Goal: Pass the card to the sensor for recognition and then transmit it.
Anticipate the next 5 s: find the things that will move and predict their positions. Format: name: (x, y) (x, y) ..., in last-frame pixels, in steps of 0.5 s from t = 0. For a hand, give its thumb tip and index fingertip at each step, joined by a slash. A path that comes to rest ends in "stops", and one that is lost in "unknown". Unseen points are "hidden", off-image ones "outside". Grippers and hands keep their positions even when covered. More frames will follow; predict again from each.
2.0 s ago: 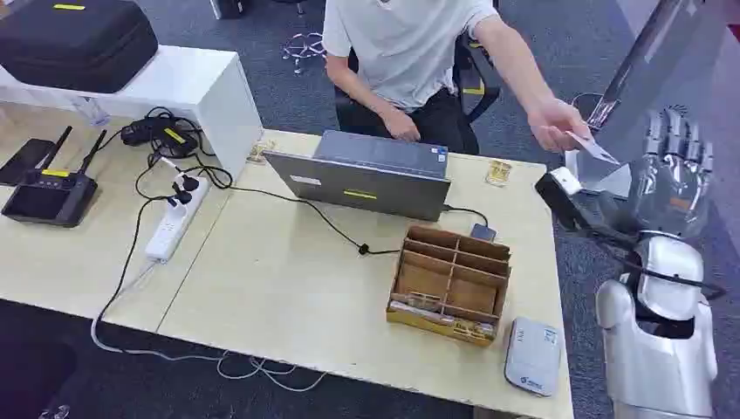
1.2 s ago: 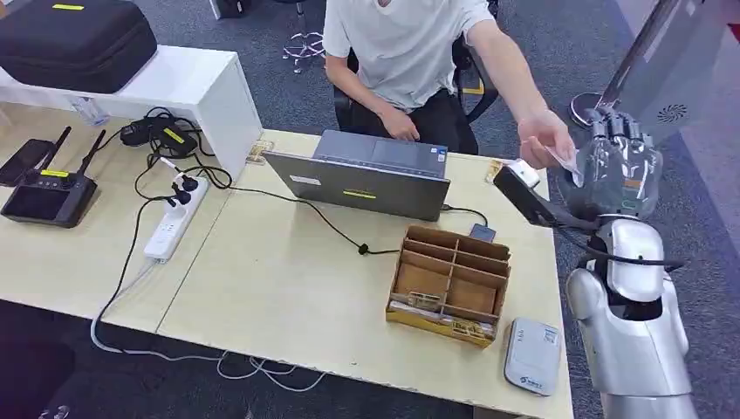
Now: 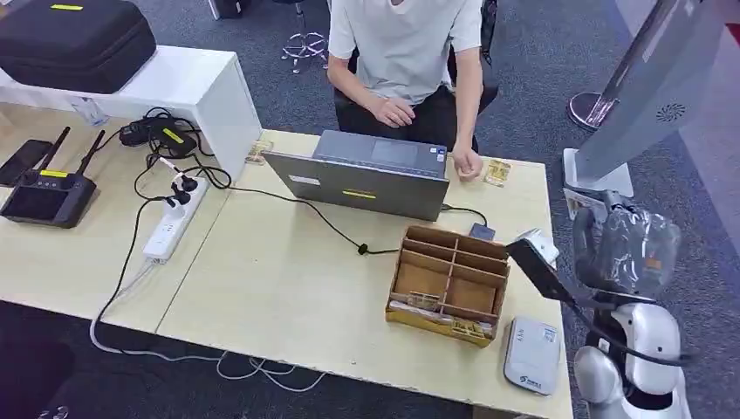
white card: (584, 205) (569, 261) (554, 317) (553, 331) (591, 223) (606, 144) hidden hidden hidden hidden hidden
robot hand: (583, 211)/(608, 194) (566, 264)/(587, 249) (550, 317)/(567, 304) (548, 330)/(563, 318) (585, 222)/(610, 207) (596, 150)/(628, 131) (575, 178)/(613, 143) (554, 228)/(601, 169) (538, 277)/(591, 200) (529, 326)/(572, 250) (483, 368)/(501, 293)
human hand on the left: (413, 112)/(410, 124) (405, 121)/(402, 136) (397, 131)/(393, 149) (386, 130)/(384, 150) (379, 127)/(379, 147) (377, 126)/(378, 146) (391, 121)/(392, 142) (413, 114)/(415, 134) (431, 109)/(433, 129) (428, 111)/(430, 130) (425, 116)/(428, 132)
human hand on the right: (461, 166)/(467, 176) (462, 165)/(467, 175) (462, 165)/(467, 175) (462, 164)/(467, 174) (504, 157)/(533, 162) (569, 144)/(596, 140) (552, 132)/(562, 131) (484, 122)/(484, 131) (428, 114)/(422, 130) stops

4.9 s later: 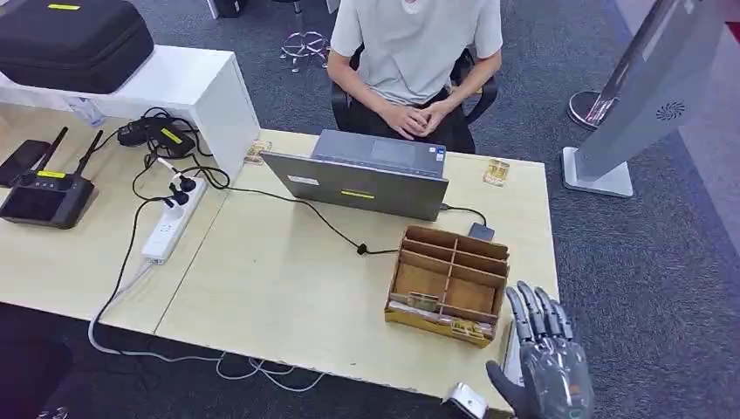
white card: hidden (432, 120) (431, 122) (430, 125) (424, 126) (420, 127) stops
yellow translucent card: (468, 329) (468, 329) (468, 329) (468, 329) (468, 329) (472, 319) (480, 295) (488, 265) (508, 224) (546, 164) hidden
robot hand: (490, 365)/(510, 289) (456, 380)/(464, 307) (451, 371)/(459, 299) (446, 363)/(454, 292) (461, 346)/(473, 284) (477, 329)/(486, 294) (485, 304)/(492, 285) (489, 275)/(500, 257) (510, 233)/(523, 216) (555, 173)/(571, 154) (562, 169)/(584, 128)
human hand on the left: (424, 116)/(427, 132) (429, 117)/(431, 133) (428, 118)/(430, 135) (428, 120)/(429, 137) (422, 116)/(423, 138) (419, 116)/(419, 138) stops
human hand on the right: (423, 113)/(420, 130) (435, 119)/(427, 133) (433, 121)/(426, 134) (432, 122)/(425, 135) (431, 122)/(426, 136) (427, 122)/(425, 137) (441, 133)/(444, 149) (469, 152)/(476, 169) (502, 158)/(508, 177) (543, 144)/(540, 168) (512, 134)/(500, 144)

